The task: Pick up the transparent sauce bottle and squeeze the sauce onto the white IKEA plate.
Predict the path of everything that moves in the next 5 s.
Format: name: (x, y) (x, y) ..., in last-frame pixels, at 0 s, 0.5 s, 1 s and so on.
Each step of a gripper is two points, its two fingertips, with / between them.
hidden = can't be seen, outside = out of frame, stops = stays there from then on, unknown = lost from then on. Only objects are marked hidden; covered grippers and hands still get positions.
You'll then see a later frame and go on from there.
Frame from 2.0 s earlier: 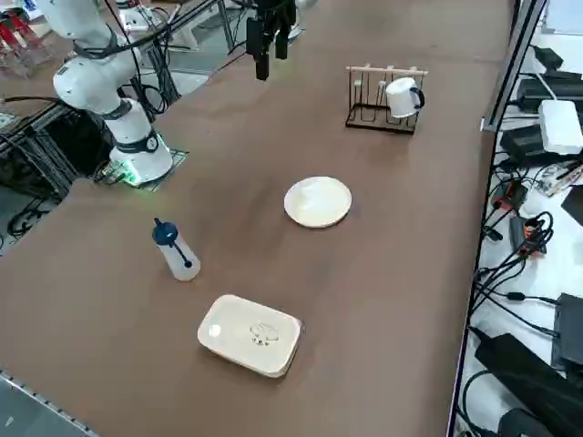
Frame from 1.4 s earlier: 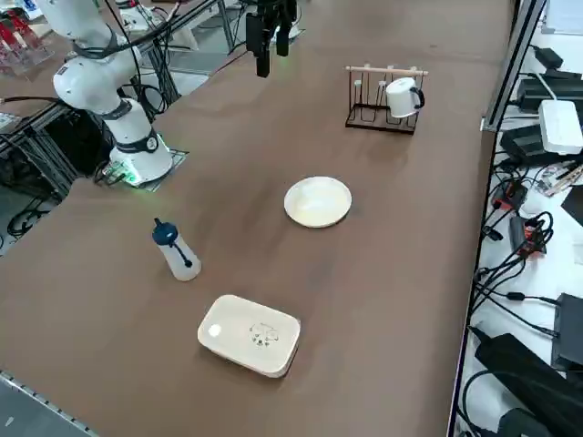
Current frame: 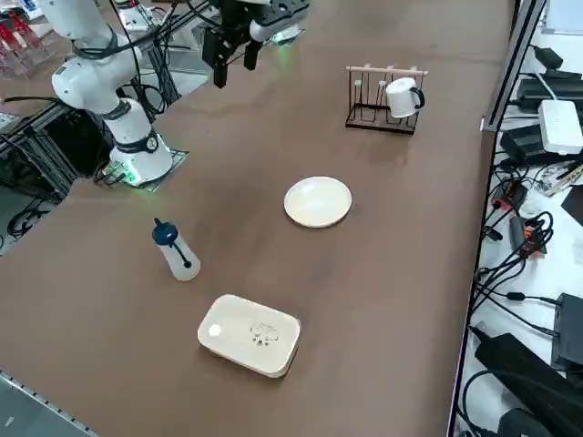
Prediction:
gripper: (220, 84)/(250, 68) (209, 93)/(248, 88) (210, 133)/(252, 143) (210, 157)/(246, 179) (205, 177)/(233, 202) (183, 209)/(206, 233) (173, 221)/(191, 243) (168, 226)/(185, 249) (162, 235)/(179, 258) (153, 241)/(168, 261) (158, 245)/(169, 258)

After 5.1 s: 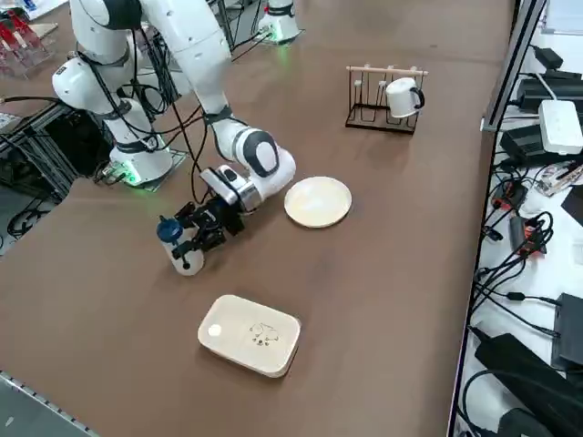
transparent sauce bottle with blue cap: (180, 248) (217, 221) (254, 194) (281, 172) (307, 150) (322, 140) (326, 142) (330, 145) (332, 147) (334, 151) (335, 154)
gripper: (163, 244)/(173, 256) (193, 224)/(205, 235) (238, 196)/(252, 207) (271, 174)/(286, 184) (298, 156)/(313, 163) (315, 148)/(328, 152) (324, 150)/(336, 153) (321, 151)/(333, 153) (320, 152)/(332, 155) (326, 153)/(339, 155) (328, 155)/(341, 157)

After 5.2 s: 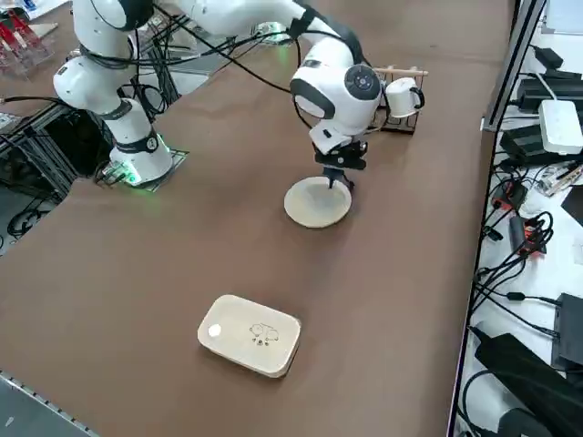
transparent sauce bottle with blue cap: (336, 156) (329, 167) (322, 178) (319, 175) (315, 173) (308, 171) (309, 166) (312, 161) (315, 159) (315, 163) (315, 168)
gripper: (327, 159)/(340, 161) (318, 168)/(331, 170) (308, 174)/(321, 176) (304, 173)/(318, 174) (301, 166)/(315, 167) (297, 163)/(310, 164) (297, 160)/(310, 161) (303, 155)/(316, 156) (313, 150)/(326, 151) (318, 152)/(331, 152) (318, 160)/(331, 161)

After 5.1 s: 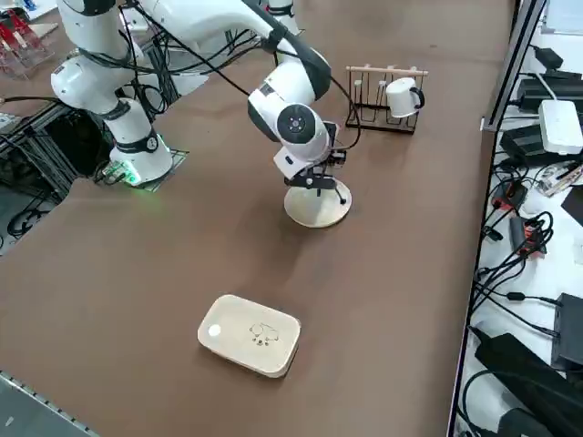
transparent sauce bottle with blue cap: (315, 169) (316, 164) (316, 157) (315, 148) (319, 144) (323, 139) (316, 143) (299, 156) (273, 174) (223, 206) (172, 239)
gripper: (317, 162)/(330, 163) (317, 161)/(331, 162) (313, 153)/(327, 152) (305, 156)/(319, 155) (302, 160)/(315, 160) (310, 153)/(324, 154) (314, 148)/(329, 150) (297, 158)/(312, 163) (258, 183)/(272, 192) (201, 218)/(212, 229) (147, 241)/(155, 252)

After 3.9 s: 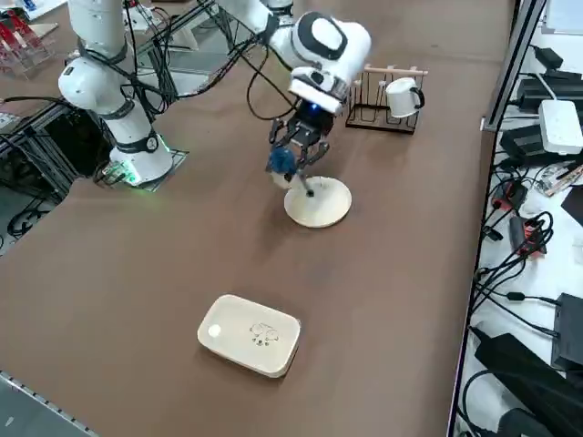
transparent sauce bottle with blue cap: (286, 166) (235, 198) (185, 231) (162, 248) (169, 251) (175, 254) (180, 255) (184, 254) stops
gripper: (270, 173)/(284, 181) (215, 211)/(226, 222) (158, 236)/(167, 248) (145, 251)/(153, 261) (149, 257)/(157, 268) (153, 256)/(161, 266) (162, 253)/(170, 262) (167, 252)/(175, 261) (167, 250)/(178, 261) (170, 242)/(191, 262) (176, 238)/(197, 257)

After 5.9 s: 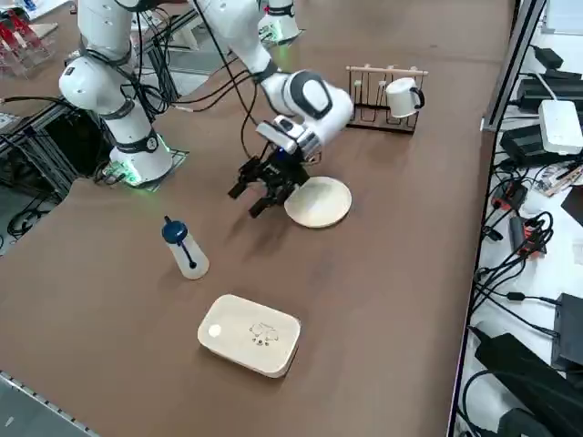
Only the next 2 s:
gripper: (231, 197)/(252, 215) (254, 182)/(280, 205) (275, 169)/(305, 188) (277, 153)/(311, 166) (266, 123)/(302, 122)

